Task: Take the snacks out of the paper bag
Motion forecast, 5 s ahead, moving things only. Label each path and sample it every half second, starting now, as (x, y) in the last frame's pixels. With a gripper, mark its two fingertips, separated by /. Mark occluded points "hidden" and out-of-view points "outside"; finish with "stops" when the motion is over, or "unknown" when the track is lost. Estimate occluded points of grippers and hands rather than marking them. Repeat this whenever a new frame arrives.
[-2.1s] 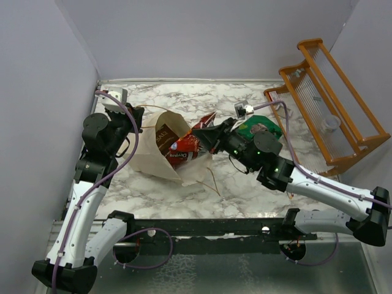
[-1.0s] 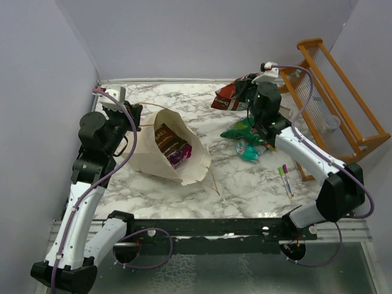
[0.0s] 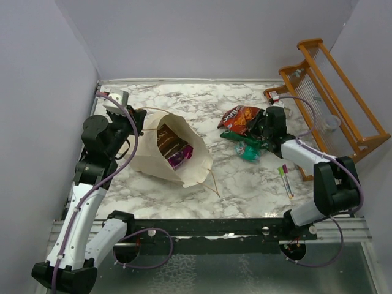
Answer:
cream paper bag: (167, 150) (167, 150) (168, 151) (168, 151) (166, 151) (165, 151) (164, 151) (169, 156) (175, 160) (175, 159) (163, 154)
brown sea salt chip bag: (167, 142) (167, 142) (167, 142) (167, 142) (167, 142) (167, 142) (167, 142) (169, 145) (169, 143) (167, 128) (187, 89)
purple snack pouch: (178, 157) (178, 157) (178, 157) (178, 157) (177, 157) (176, 157) hidden (178, 165) (183, 169) (186, 167) (176, 155)
robot's left gripper: (145, 109)/(145, 109) (145, 111)/(145, 111) (144, 113)/(144, 113) (144, 113)/(144, 113) (144, 114)/(144, 114) (144, 114)/(144, 114) (144, 114)/(144, 114) (144, 114)/(144, 114) (144, 115)/(144, 115) (136, 109)/(136, 109) (109, 98)/(109, 98)
robot's right gripper: (249, 123)/(249, 123) (252, 126)/(256, 128) (243, 115)/(252, 117) (201, 155)/(205, 139) (185, 166)/(182, 149) (180, 158)/(175, 145) (171, 147)/(170, 143) (172, 139)/(172, 139) (177, 136)/(177, 136) (169, 101)/(169, 101) (201, 29)/(201, 29)

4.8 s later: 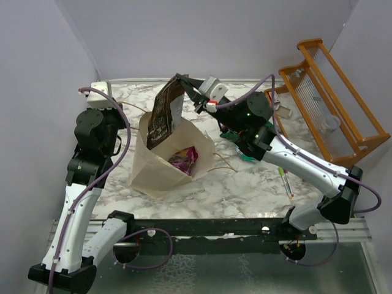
cream paper bag: (170, 157) (155, 150) (144, 157) (132, 163) (130, 164) (129, 163) (129, 164) (129, 167) (126, 167) (123, 167) (119, 167)
brown sea salt chip bag: (165, 112) (212, 62) (212, 81) (212, 100) (221, 105) (228, 113) (232, 115) stops
purple snack pouch: (183, 162) (168, 148) (150, 151) (132, 155) (130, 156) (131, 155) (132, 155) (133, 158) (134, 161) stops
robot's left gripper: (120, 103)/(120, 103) (97, 96)/(97, 96) (96, 91)/(96, 91) (121, 112)/(121, 112) (132, 115)/(132, 115) (139, 115)/(139, 115) (141, 116)/(141, 116) (140, 124)/(140, 124) (134, 134)/(134, 134) (131, 142)/(131, 142) (130, 139)/(130, 139)
robot's right gripper: (176, 75)/(176, 75) (222, 15)/(222, 15) (211, 60)/(211, 60) (210, 79)/(210, 79) (233, 90)/(233, 90) (243, 116)/(243, 116) (246, 118)/(255, 109) (199, 154)/(204, 136) (163, 178)/(160, 166) (147, 181)/(142, 170) (140, 175)/(134, 164)

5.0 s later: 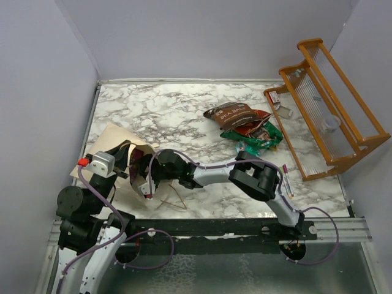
cream paper bag: (119, 167) (117, 167) (116, 167) (122, 168) (130, 168) (134, 169) (131, 171) (135, 169) stops
purple snack pouch: (134, 163) (132, 161) (131, 160) (136, 162) (142, 166) (143, 169) (138, 170) (148, 171) (153, 178) stops
robot's left gripper: (130, 139)/(130, 139) (131, 139)/(131, 139) (131, 140)/(131, 140) (133, 141)/(133, 141) (127, 142)/(127, 142) (118, 145)/(118, 145) (109, 147)/(109, 147) (125, 143)/(125, 143) (135, 146)/(135, 146) stops
robot's right gripper: (140, 175)/(134, 164) (134, 173)/(127, 162) (129, 167)/(128, 166) (143, 152)/(143, 152) (149, 158)/(149, 158) (146, 172)/(146, 172) (152, 165)/(152, 165) (154, 179)/(151, 169) (154, 190)/(144, 173) (154, 181)/(145, 169) (145, 170)/(144, 169)

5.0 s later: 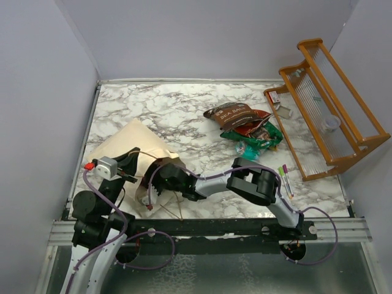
cream paper bag: (135, 167) (137, 164) (139, 160) (138, 159) (140, 159) (142, 161) (138, 166) (140, 164) (138, 164) (137, 164) (138, 156)
purple snack pouch: (154, 176) (158, 173) (162, 169) (191, 158) (225, 133) (229, 161) (227, 160) (229, 157) stops
robot's left gripper: (138, 147)/(138, 147) (134, 135)/(134, 135) (132, 132)/(132, 132) (127, 131)/(127, 131) (126, 131)/(126, 131) (136, 137)/(136, 137) (135, 141)/(135, 141) (135, 139)/(135, 139) (132, 139)/(132, 139) (135, 134)/(135, 134) (142, 127)/(142, 127)
robot's right gripper: (145, 170)/(144, 169) (145, 166)/(145, 166) (168, 169)/(168, 169) (203, 158)/(203, 158) (233, 135)/(233, 135) (239, 154)/(243, 154) (223, 145)/(239, 135) (181, 185)/(178, 167) (145, 182)/(140, 169) (140, 178)/(139, 165) (155, 175)/(161, 161)

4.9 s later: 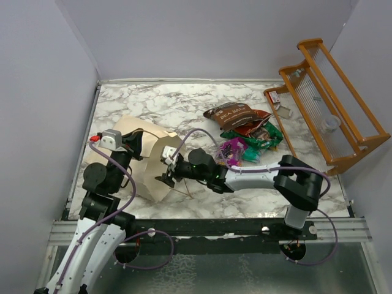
cream paper bag: (138, 156) (139, 157) (145, 155) (143, 155) (138, 153) (127, 143) (127, 147) (129, 150) (130, 151) (128, 151) (125, 150)
robot's left gripper: (142, 128)/(142, 128) (144, 126)/(144, 126) (149, 124)/(149, 124) (156, 126)/(156, 126) (163, 123)/(163, 123) (172, 117)/(172, 117) (170, 128)/(170, 128) (157, 135)/(157, 135) (147, 140)/(147, 140) stops
robot's right gripper: (155, 177)/(160, 163) (174, 174)/(182, 167) (184, 173)/(192, 171) (176, 173)/(180, 173) (171, 174)/(171, 174) (162, 167)/(162, 167) (160, 166)/(160, 166) (169, 167)/(170, 167) (177, 174)/(181, 164) (143, 172)/(141, 159) (136, 168)/(131, 156)

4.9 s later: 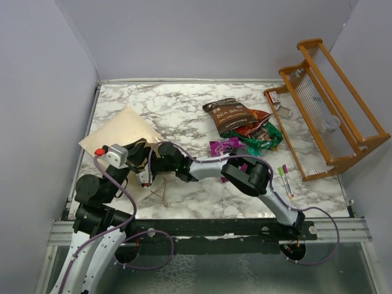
cream paper bag: (126, 151) (124, 149) (126, 149) (131, 153) (134, 155) (134, 155) (134, 154) (132, 154) (139, 155) (145, 154) (146, 154)
robot's left gripper: (146, 138)/(146, 138) (150, 138)/(150, 138) (157, 139)/(157, 139) (154, 139)/(154, 139) (138, 137)/(138, 137) (142, 136)/(142, 136) (155, 134)/(155, 134) (162, 136)/(162, 136) (167, 138)/(167, 138) (156, 139)/(156, 139) (147, 131)/(147, 131)
robot's right gripper: (137, 169)/(132, 157) (132, 166)/(127, 154) (123, 158)/(120, 145) (122, 154)/(122, 152) (134, 153)/(134, 153) (134, 156)/(134, 152) (130, 162)/(128, 152) (122, 157)/(118, 145) (118, 151)/(115, 142) (123, 146)/(122, 144) (131, 153)/(131, 150)

